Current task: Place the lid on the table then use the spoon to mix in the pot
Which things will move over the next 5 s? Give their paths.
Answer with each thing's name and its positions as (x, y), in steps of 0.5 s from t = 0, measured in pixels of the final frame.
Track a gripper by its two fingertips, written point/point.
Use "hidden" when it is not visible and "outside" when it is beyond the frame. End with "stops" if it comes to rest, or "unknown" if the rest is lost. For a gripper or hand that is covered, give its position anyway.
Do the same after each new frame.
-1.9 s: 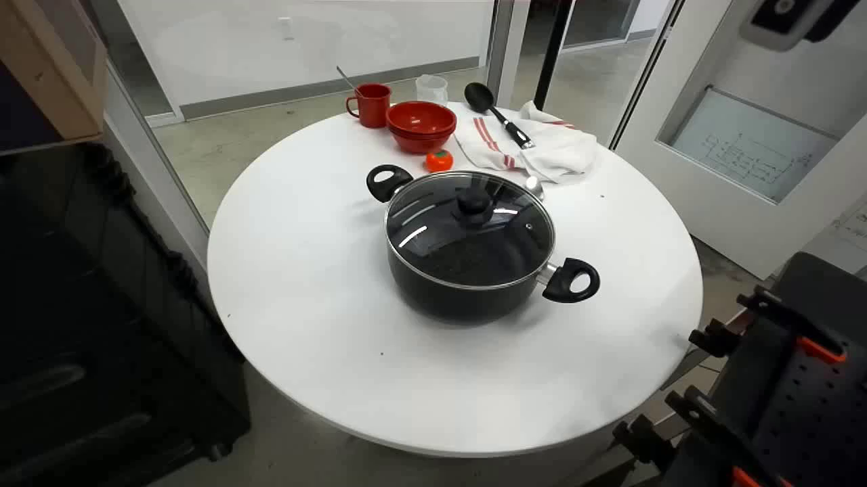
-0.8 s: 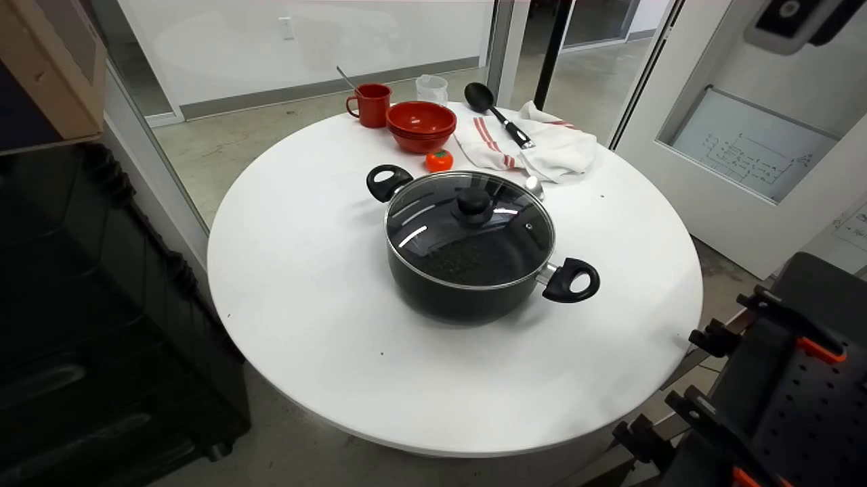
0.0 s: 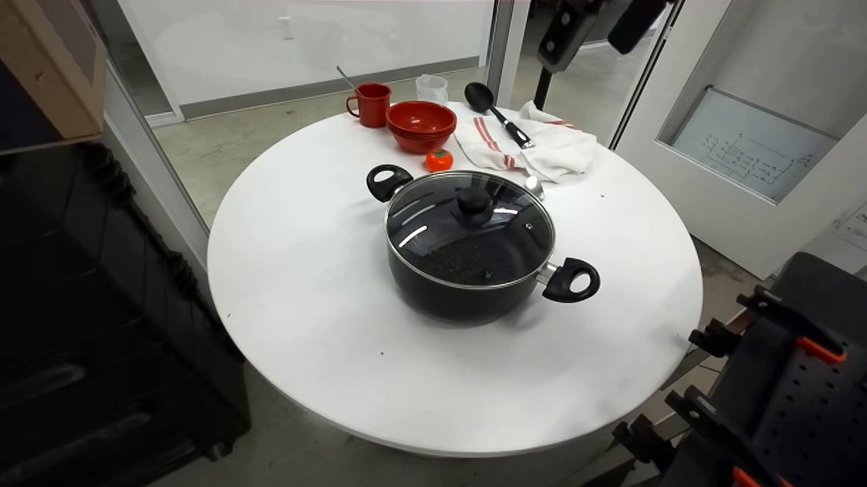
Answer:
gripper: (613, 47)/(549, 66) (621, 124)/(562, 149) (580, 156)/(518, 178) (541, 172)/(480, 191) (513, 193)/(456, 211) (475, 166)/(415, 182) (463, 156)/(408, 171) (475, 188)/(426, 207) (465, 189)/(414, 209) (471, 158)/(415, 180) (495, 147)/(436, 170)

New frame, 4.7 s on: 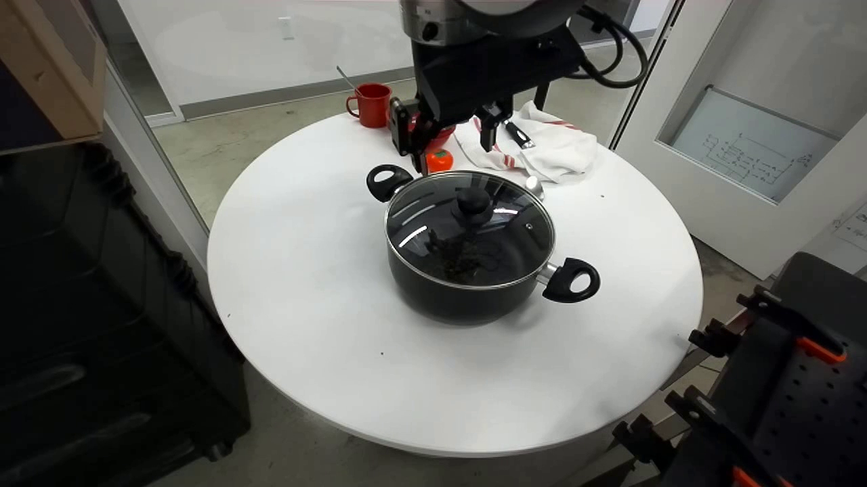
glass lid with black knob: (470, 227) (470, 227) (470, 227) (472, 227) (473, 226) (477, 225) (451, 212) (395, 158) (399, 76) (488, 16) (578, 1)
gripper: (482, 149)/(424, 171) (502, 150)/(443, 172) (511, 168)/(453, 191) (505, 187)/(452, 210) (504, 186)/(451, 206) (492, 196)/(464, 206) (481, 194)/(450, 202) (424, 117)/(385, 121) (416, 45)/(375, 44) outside outside

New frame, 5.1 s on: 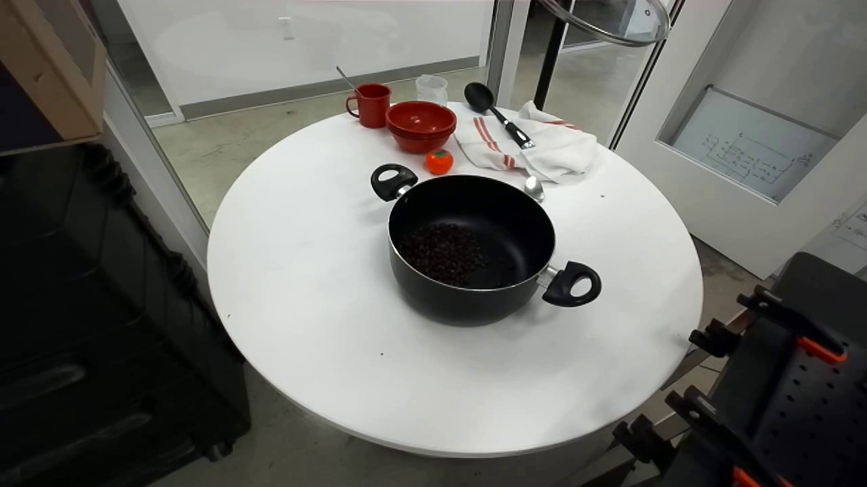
glass lid with black knob: (597, 1) (602, 29) (604, 52) (600, 75) (586, 96) (571, 112) (557, 128) (541, 149) stops
gripper: outside (634, 1)/outside (632, 36)/(605, 35) (625, 53)/(599, 53) (604, 80)/(580, 82) (587, 95)/(565, 97) (572, 111)/(552, 113) (554, 134)/(534, 135) (557, 123)/(525, 125) (544, 99)/(503, 97) (556, 108)/(510, 105)

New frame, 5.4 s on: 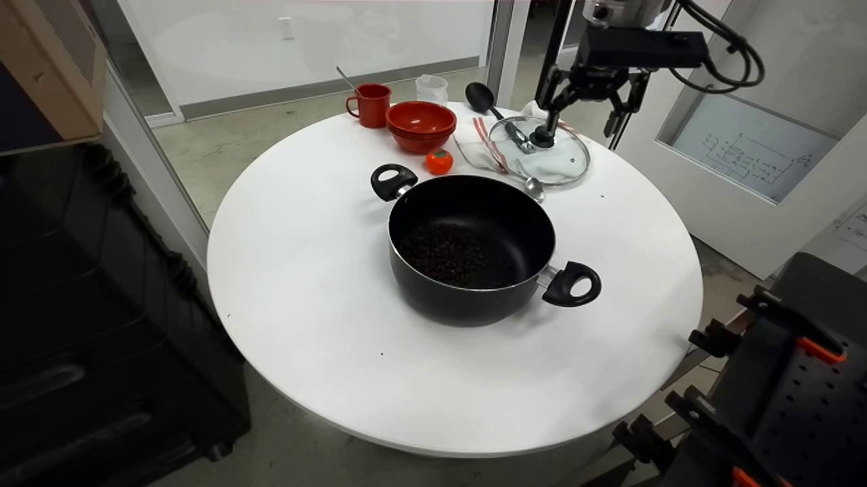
gripper: (605, 135)/(553, 134) (647, 184)/(594, 186) (644, 195)/(594, 199) (611, 220)/(564, 223) (578, 220)/(533, 221) (574, 216)/(529, 215) (581, 219)/(535, 216) (597, 235)/(551, 232) (595, 243)/(549, 241) (580, 249)/(533, 245) (564, 239)/(517, 231)

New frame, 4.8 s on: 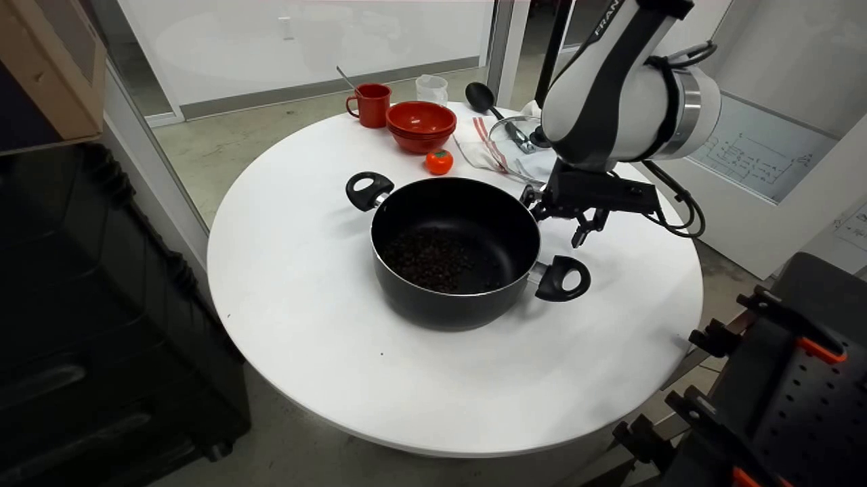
metal spoon with red handle: (536, 216) (536, 216) (536, 216) (536, 216) (536, 216) (535, 216) (517, 191) (493, 153) (469, 115) (463, 171) (458, 252)
gripper: (572, 246)/(525, 241) (551, 225)/(506, 213) (553, 228)/(511, 211) (543, 235)/(519, 223) (547, 238)/(511, 220) (536, 236)/(519, 228) (524, 233)/(515, 229) (493, 177)/(484, 172) (469, 124)/(460, 118) (461, 177)/(445, 171) (488, 273)/(464, 272)

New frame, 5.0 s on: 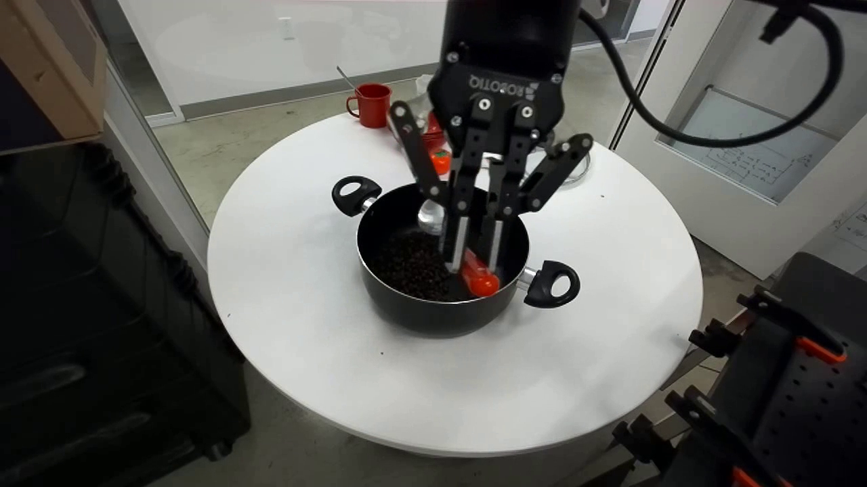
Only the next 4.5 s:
metal spoon with red handle: (458, 252) (381, 264) (322, 265) (315, 203) (307, 141) (299, 82) (316, 77) (467, 76) (627, 87) (692, 116)
gripper: (488, 273)/(464, 272) (401, 282)/(378, 284) (343, 281)/(320, 286) (315, 193)/(293, 199) (325, 105)/(306, 109) (324, 87)/(306, 91) (341, 84)/(325, 87) (497, 71)/(484, 76) (676, 68)/(669, 77) (734, 98)/(730, 108)

